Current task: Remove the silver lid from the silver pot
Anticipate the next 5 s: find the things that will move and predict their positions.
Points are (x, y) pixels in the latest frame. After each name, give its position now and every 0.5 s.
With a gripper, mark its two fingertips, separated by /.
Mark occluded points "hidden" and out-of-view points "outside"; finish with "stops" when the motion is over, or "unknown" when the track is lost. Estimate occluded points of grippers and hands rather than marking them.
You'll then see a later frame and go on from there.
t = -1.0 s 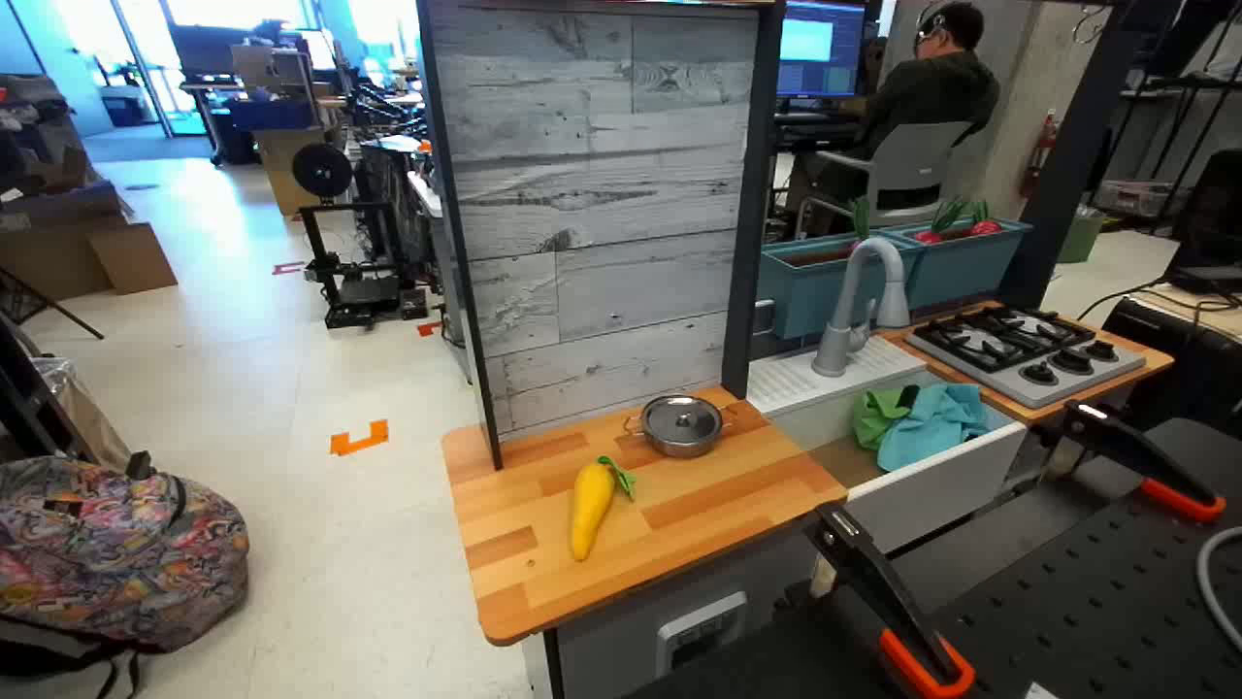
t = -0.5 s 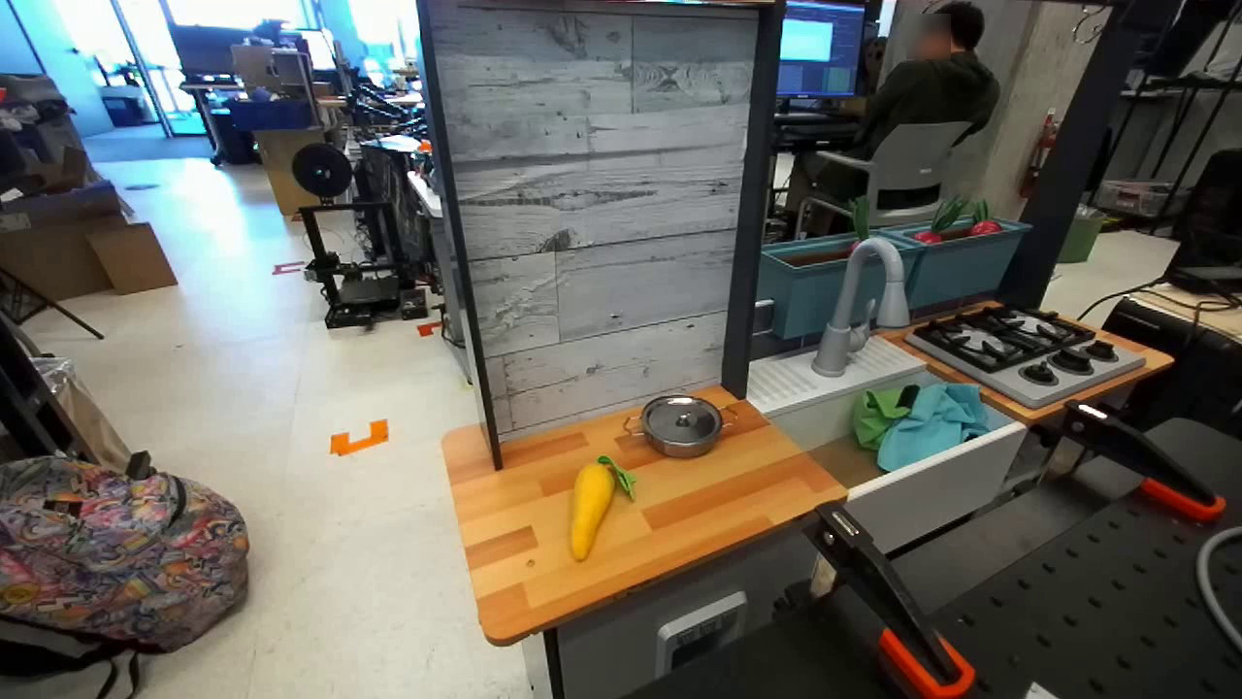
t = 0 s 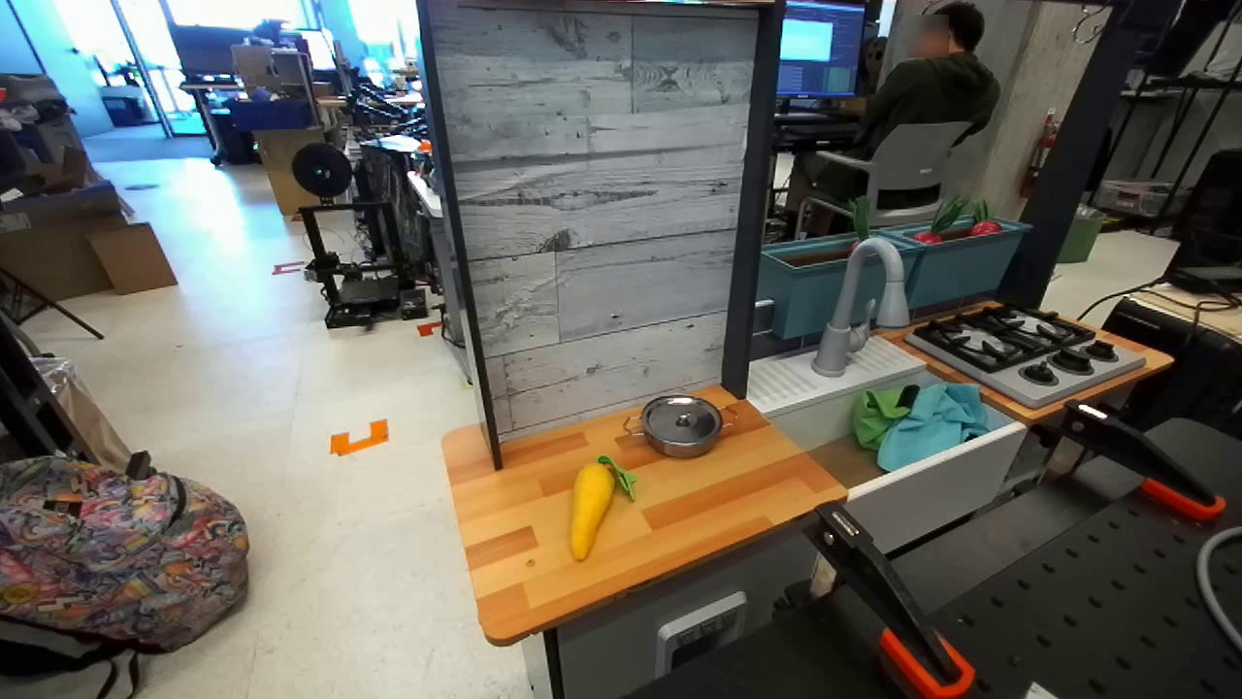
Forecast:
gripper: (1163, 74)/(1144, 33) (1163, 74)/(1144, 33) (1163, 74)/(1144, 33) (1137, 83)/(1116, 45) (991, 135)/(946, 117) (863, 212)/(798, 202) (791, 288)/(720, 283) (747, 335)/(675, 330) (729, 380)/(658, 377) (725, 399)/(656, 398) (722, 408)/(653, 409)

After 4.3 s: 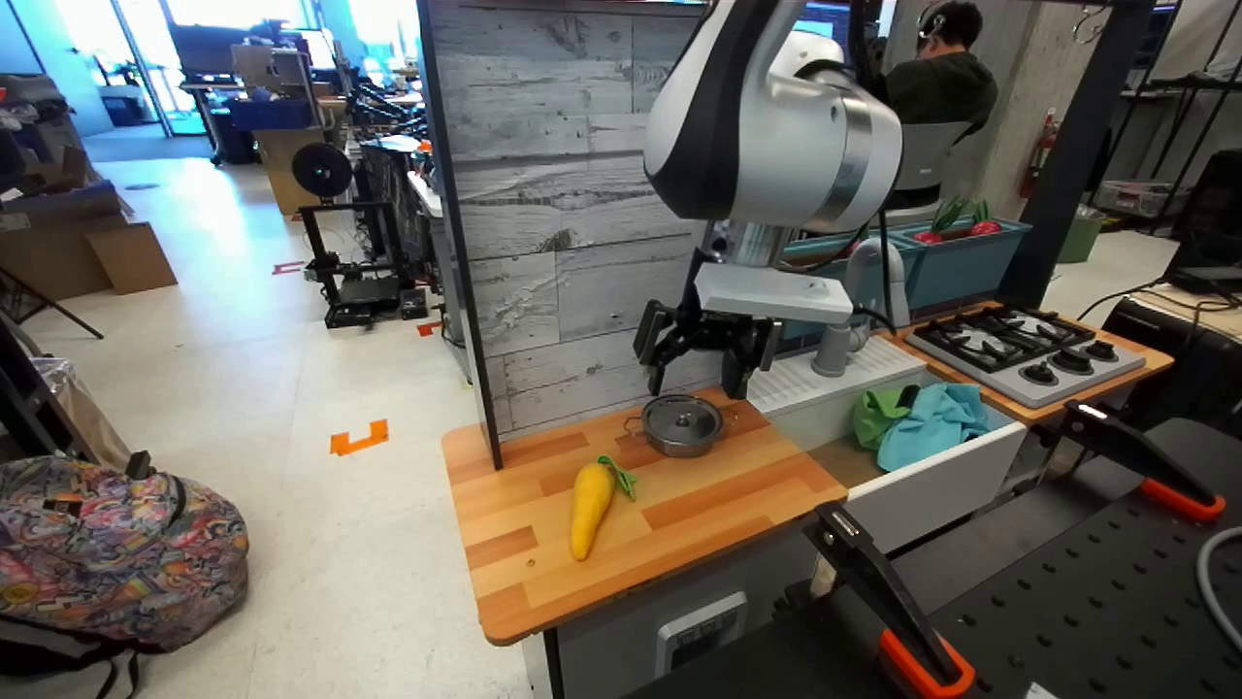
silver pot lid: (681, 419) (681, 419) (681, 419) (682, 419) (684, 416) (687, 411) (691, 395) (690, 417) (686, 452) (685, 473) (685, 487)
gripper: (727, 394)/(657, 393) (723, 405)/(654, 406) (718, 411)/(653, 414) (702, 418)/(677, 420) (699, 413)/(686, 415) (698, 407)/(685, 410) (708, 385)/(694, 387) (683, 416)/(669, 419) (691, 451)/(676, 455) (708, 478)/(694, 483) (701, 489)/(687, 493)

